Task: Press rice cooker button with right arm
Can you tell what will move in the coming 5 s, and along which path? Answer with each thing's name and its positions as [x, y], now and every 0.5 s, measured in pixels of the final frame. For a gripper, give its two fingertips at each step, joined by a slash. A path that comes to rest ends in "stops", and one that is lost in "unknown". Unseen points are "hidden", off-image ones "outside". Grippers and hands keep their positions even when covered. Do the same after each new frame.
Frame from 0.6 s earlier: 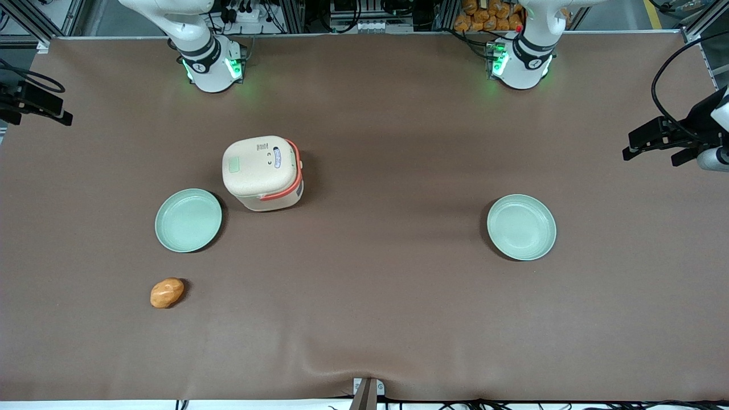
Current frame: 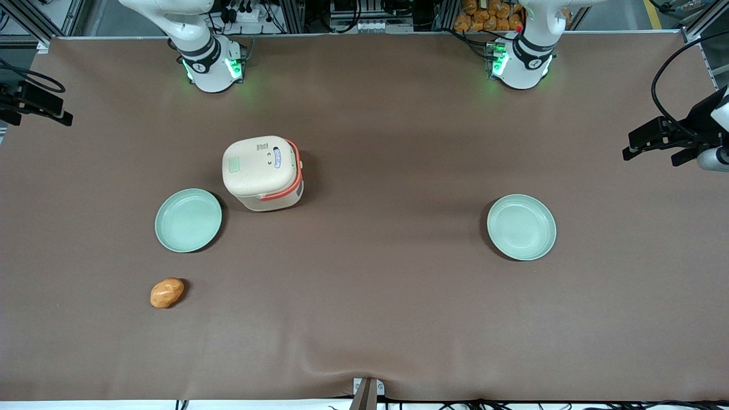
gripper: [23, 122]/[71, 122] [25, 122]/[72, 122] [26, 122]/[74, 122] [43, 121]/[87, 120] [143, 121]/[151, 119] [188, 153]/[194, 151] [210, 160]/[211, 160] [223, 162]/[223, 162] [229, 162]/[230, 162] stops

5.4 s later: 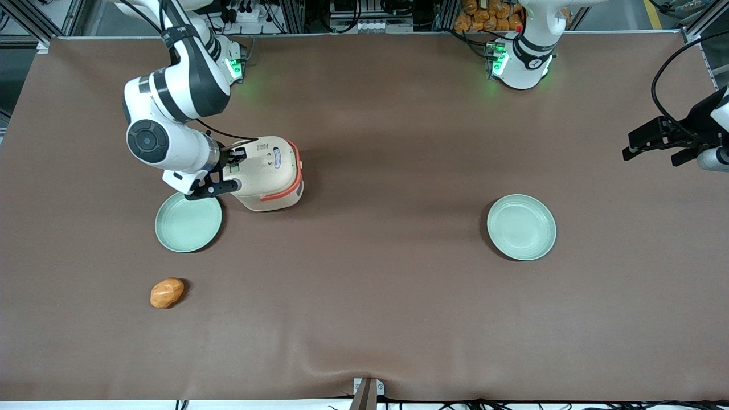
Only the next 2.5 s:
gripper: [235, 162]/[235, 162] [228, 161]/[230, 161] [205, 151]/[220, 146] [152, 156]/[194, 145] [71, 139]/[117, 136] [40, 129]/[86, 130]

